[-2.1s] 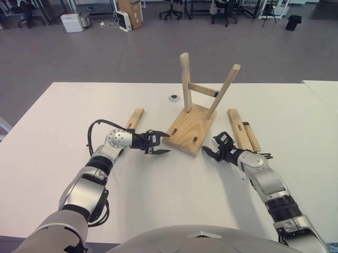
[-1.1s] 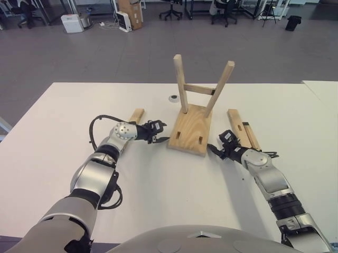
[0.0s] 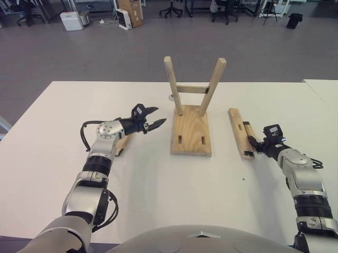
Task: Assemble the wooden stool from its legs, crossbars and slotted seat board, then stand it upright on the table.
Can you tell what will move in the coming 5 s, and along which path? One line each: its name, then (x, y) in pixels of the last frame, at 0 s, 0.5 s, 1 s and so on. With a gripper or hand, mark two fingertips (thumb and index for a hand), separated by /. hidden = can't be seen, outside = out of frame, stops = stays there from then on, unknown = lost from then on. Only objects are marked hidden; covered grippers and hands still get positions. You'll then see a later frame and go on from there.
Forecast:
short wooden crossbar: (252, 137) (251, 137) (253, 133) (206, 70) (199, 78) (163, 88) (119, 98) (120, 104) (120, 110) (122, 114) (125, 116)
left gripper: (158, 108)/(166, 119) (156, 103)/(165, 112) (138, 75)/(149, 76) (183, 62)/(193, 62) (184, 53)/(194, 53) (151, 65)/(160, 65) (111, 81)/(117, 82) (113, 89)/(119, 90) (115, 96)/(120, 97) (119, 102)/(123, 103) (121, 116)/(130, 118)
right gripper: (248, 136)/(261, 134) (247, 140)/(258, 138) (252, 140)/(261, 137) (207, 84)/(218, 76) (200, 90)/(210, 82) (227, 80)/(241, 76) (264, 67)/(281, 67) (260, 70)/(278, 71) (256, 74)/(274, 74) (253, 76)/(270, 75) (248, 82)/(265, 82)

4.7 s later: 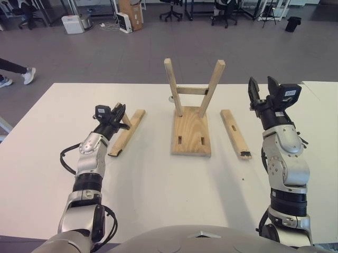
short wooden crossbar: (124, 115) (126, 116) (126, 116) (131, 101) (151, 49) (176, 65) (195, 71) (196, 114) (192, 116) (195, 115) (196, 116)
slotted wooden leg: (127, 133) (129, 133) (130, 133) (141, 120) (188, 72) (212, 89) (222, 88) (223, 115) (220, 116) (223, 116) (225, 117)
left gripper: (121, 103)/(125, 104) (121, 124)/(133, 128) (118, 134)/(130, 138) (124, 132)/(134, 136) (152, 99)/(159, 107) (165, 111)/(170, 121) (162, 110)/(163, 114) (152, 131)/(155, 133) (153, 131)/(156, 134) (155, 132)/(158, 135) (156, 133)/(159, 136)
right gripper: (251, 77)/(268, 76) (247, 85)/(264, 85) (248, 87)/(264, 88) (245, 80)/(259, 82) (232, 55)/(236, 57) (231, 55)/(227, 60) (235, 63)/(238, 64) (219, 106)/(221, 95) (216, 108)/(217, 96) (220, 109)/(221, 97) (223, 110)/(223, 98)

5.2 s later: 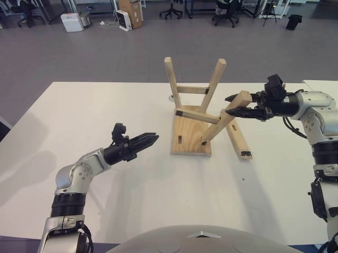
short wooden crossbar: (198, 116) (201, 116) (194, 120) (190, 123) stops
slotted wooden leg: (226, 117) (229, 116) (221, 117) (218, 119) stops
slotted wooden leg: (237, 134) (237, 134) (236, 134) (236, 134) (235, 134) (233, 116) (234, 29) (206, 30) (171, 47) (150, 33) (139, 87)
left gripper: (156, 133)/(159, 136) (157, 134)/(160, 137) (160, 135)/(163, 137) (163, 135)/(166, 138) (161, 135)/(165, 138) (159, 118)/(166, 121) (171, 40)/(175, 43) (170, 19)/(175, 20) (161, 12)/(167, 12) (129, 1)/(138, 1) (140, 65)/(144, 74)
right gripper: (225, 111)/(225, 99) (229, 112)/(228, 100) (220, 114)/(218, 103) (218, 125)/(218, 113) (231, 122)/(242, 114) (230, 131)/(243, 128) (232, 57)/(248, 54) (223, 70)/(235, 62) (218, 88)/(227, 77) (249, 46)/(257, 41) (222, 147)/(232, 138)
human hand: outside outside outside outside outside outside outside outside (13, 28)/(21, 41) (37, 27)/(47, 50) outside

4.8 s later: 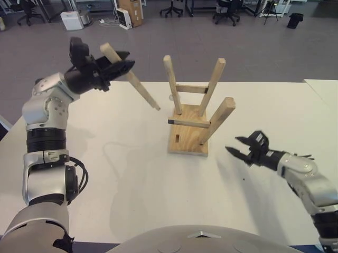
wooden seat board with two attached legs: (190, 116) (190, 114) (190, 114) (190, 115) (191, 115) (189, 117) (187, 118) (185, 120) (186, 120) (190, 122) (195, 123)
short wooden crossbar: (189, 123) (191, 120) (192, 120) (192, 120) (193, 121) (193, 123) (193, 125) (193, 128) (194, 128) (206, 127) (224, 124)
slotted wooden leg: (218, 120) (219, 116) (220, 115) (220, 115) (220, 116) (220, 117) (220, 118) (220, 119) (221, 119) (229, 116) (243, 110)
slotted wooden leg: (129, 75) (153, 104) (162, 112) (166, 114) (168, 115) (168, 118) (167, 121) (166, 123) (168, 124) (185, 127) (210, 131)
left gripper: (130, 53)/(135, 62) (155, 84)/(158, 93) (167, 94)/(168, 104) (175, 100)/(175, 111) (176, 103)/(176, 114) (174, 88)/(180, 103) (173, 73)/(184, 92) (171, 59)/(187, 82) (176, 60)/(196, 80) (199, 70)/(217, 91) (206, 64)/(225, 84)
right gripper: (226, 147)/(236, 138) (216, 148)/(226, 139) (212, 148)/(222, 140) (211, 149)/(220, 140) (211, 148)/(221, 140) (200, 138)/(209, 127) (188, 127)/(198, 114) (176, 116)/(186, 101) (211, 55)/(229, 45) (209, 89)/(222, 84) (219, 97)/(230, 93)

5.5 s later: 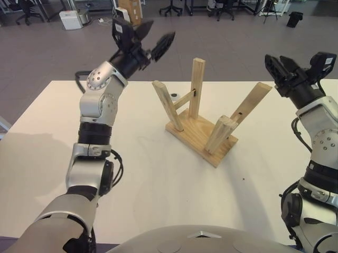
wooden seat board with two attached legs: (193, 123) (193, 125) (190, 130) (188, 131) (186, 131) (187, 129) (186, 127) (182, 126) (178, 126) (182, 130) (188, 135)
short wooden crossbar: (230, 124) (230, 125) (228, 124) (226, 119) (224, 118) (224, 116) (222, 114) (218, 114) (214, 113) (211, 117) (210, 122)
slotted wooden leg: (246, 109) (244, 108) (236, 105) (227, 103) (228, 103) (226, 101) (224, 100) (220, 99) (216, 99) (211, 111) (206, 126)
slotted wooden leg: (220, 134) (222, 134) (232, 135) (233, 134) (229, 135) (230, 131) (228, 128) (222, 128) (216, 128) (215, 117) (216, 105)
left gripper: (153, 21)/(175, 32) (164, 54)/(175, 74) (180, 87)/(180, 105) (181, 93)/(177, 108) (144, 100)/(151, 107) (142, 125)/(153, 135) (149, 128)/(159, 142) (147, 125)/(156, 140) (144, 123)/(152, 138) (146, 129)/(153, 144) (148, 137)/(155, 153)
right gripper: (266, 55)/(280, 56) (253, 77)/(268, 78) (219, 91)/(231, 91) (224, 67)/(233, 68) (244, 96)/(256, 96) (233, 148)/(246, 145) (226, 151)/(238, 146) (222, 152)/(233, 145) (218, 152)/(229, 144) (224, 152)/(234, 143) (233, 152)/(241, 142)

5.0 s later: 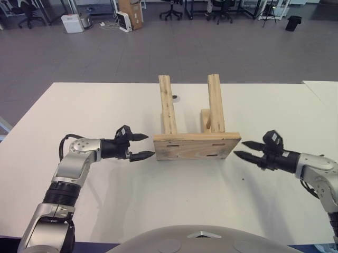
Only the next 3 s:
wooden seat board with two attached legs: (188, 135) (188, 135) (185, 131) (183, 109) (184, 84) (188, 83) (188, 82)
short wooden crossbar: (210, 122) (210, 122) (210, 125) hidden hidden (211, 95) (211, 94)
slotted wooden leg: (206, 126) (206, 126) (210, 125) (209, 117) (209, 107) (209, 91) (209, 89)
slotted wooden leg: (216, 105) (216, 105) (215, 103) (212, 97) hidden (218, 108) (218, 107)
left gripper: (148, 137)/(155, 153) (154, 144)/(157, 162) (154, 143)/(159, 152) (147, 118)/(150, 120) (152, 85)/(156, 77) (157, 79)/(161, 68) (123, 106)/(132, 100)
right gripper: (233, 152)/(241, 142) (223, 155)/(231, 145) (222, 153)/(228, 145) (228, 122)/(231, 121) (229, 86)/(231, 97) (242, 75)/(243, 90) (265, 111)/(271, 115)

